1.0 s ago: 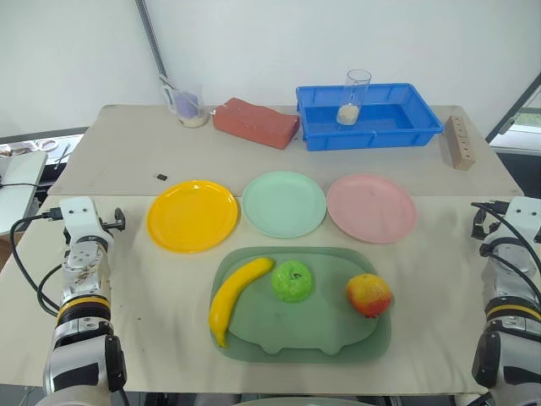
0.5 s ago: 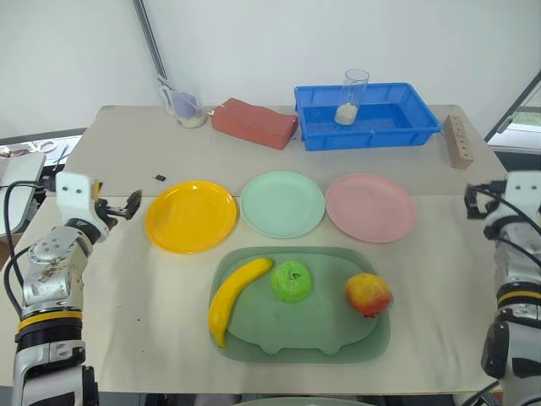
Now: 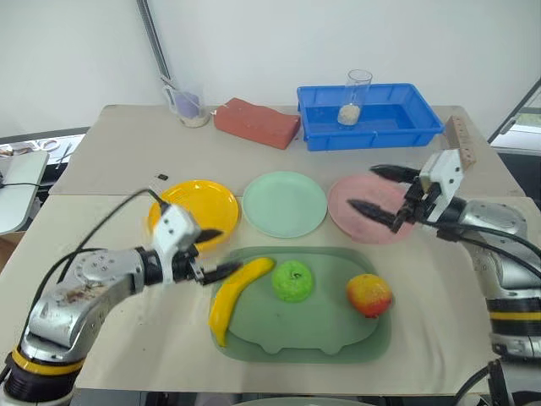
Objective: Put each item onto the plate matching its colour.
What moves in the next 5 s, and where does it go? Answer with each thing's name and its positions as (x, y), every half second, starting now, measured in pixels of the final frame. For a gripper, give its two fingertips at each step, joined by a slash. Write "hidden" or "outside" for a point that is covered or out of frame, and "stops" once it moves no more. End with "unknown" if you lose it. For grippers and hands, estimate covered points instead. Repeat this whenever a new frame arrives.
yellow banana: (233, 293) (238, 293) (225, 263) (212, 232) (201, 207) stops
green apple: (292, 281) (298, 282) (298, 282) (298, 282) (298, 282) (298, 282) (303, 278) (300, 283) (294, 249) (286, 205) (288, 197)
left gripper: (223, 233)/(243, 264) (244, 267)/(259, 302) (222, 234)/(241, 263) (199, 200)/(222, 224) (188, 166)/(211, 191) (275, 261)/(266, 311) (299, 248)/(294, 292) (303, 265)/(298, 300) (293, 230)/(297, 262) (281, 185)/(295, 214) (285, 197)/(292, 230)
right gripper: (347, 201)/(369, 168) (308, 268)/(314, 221) (300, 254)/(309, 208) (293, 239)/(305, 196) (294, 239)/(308, 199) (314, 290)/(314, 246) (340, 296)/(347, 249) (338, 299)/(347, 250) (329, 263)/(345, 221) (317, 219)/(342, 185) (332, 243)/(352, 208)

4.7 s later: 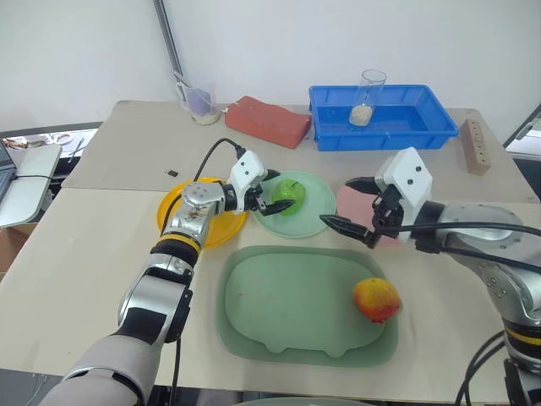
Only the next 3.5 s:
red-yellow pomegranate: (375, 299) (376, 301) (377, 303) (379, 282) (380, 231) (377, 201) stops
left gripper: (281, 173)/(296, 201) (288, 212)/(289, 249) (296, 251)/(282, 297) (301, 247)/(287, 298) (303, 198)/(307, 241) (273, 157)/(294, 188) (162, 159)/(196, 174) (68, 196)/(111, 197)
right gripper: (319, 217)/(345, 184) (341, 261)/(358, 225) (364, 306)/(370, 266) (373, 299)/(378, 263) (369, 244)/(383, 218) (384, 201)/(411, 185) (437, 193)/(475, 184) (476, 207)/(519, 205)

